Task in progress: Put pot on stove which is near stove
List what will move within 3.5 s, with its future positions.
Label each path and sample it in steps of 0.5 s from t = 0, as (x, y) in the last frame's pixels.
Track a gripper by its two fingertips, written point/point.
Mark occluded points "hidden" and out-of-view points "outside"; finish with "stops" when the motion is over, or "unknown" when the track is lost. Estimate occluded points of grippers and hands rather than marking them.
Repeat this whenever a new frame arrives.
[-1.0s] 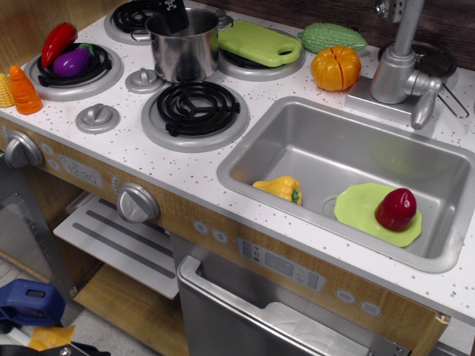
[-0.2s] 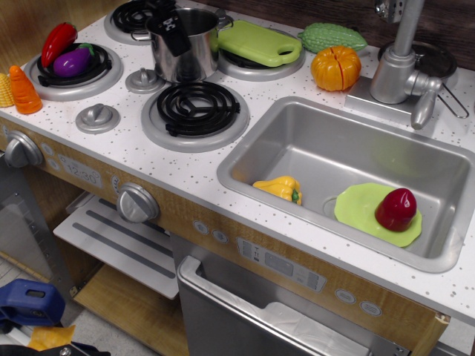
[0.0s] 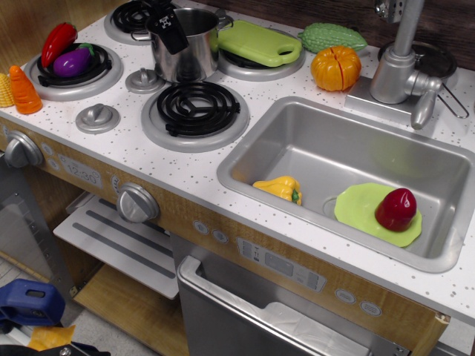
steel pot: (184, 45) (173, 42) (179, 45) (188, 51) (198, 62) (197, 67) (198, 74) (196, 79)
black gripper: (180, 50)/(185, 31) (185, 73)/(187, 62) (189, 62)/(188, 54) (204, 70)/(201, 63) (217, 85)/(212, 78) (221, 91)/(215, 84) (226, 99)/(219, 90) (225, 102)/(218, 94)

